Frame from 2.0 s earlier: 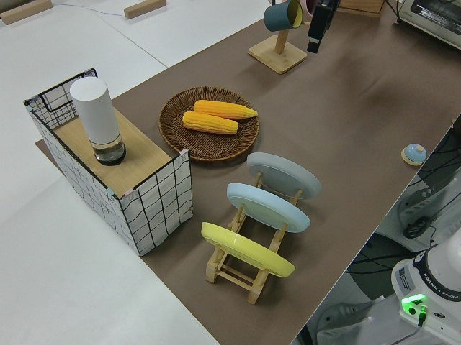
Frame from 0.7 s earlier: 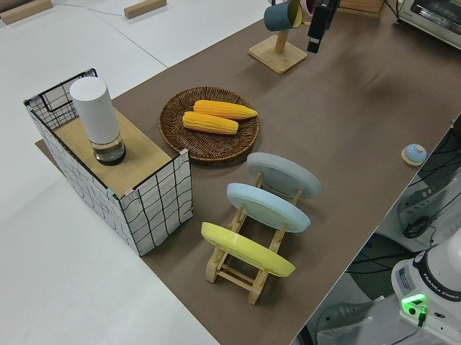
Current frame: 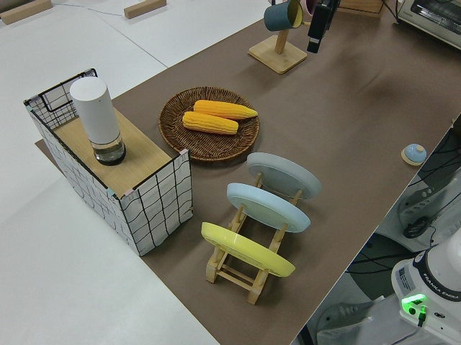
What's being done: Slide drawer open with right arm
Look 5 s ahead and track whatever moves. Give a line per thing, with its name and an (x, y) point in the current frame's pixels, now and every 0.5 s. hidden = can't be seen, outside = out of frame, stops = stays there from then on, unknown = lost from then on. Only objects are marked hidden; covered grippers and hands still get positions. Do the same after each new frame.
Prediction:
wooden drawer: hidden hidden hidden hidden hidden (366, 2) (369, 3) (374, 3) stops

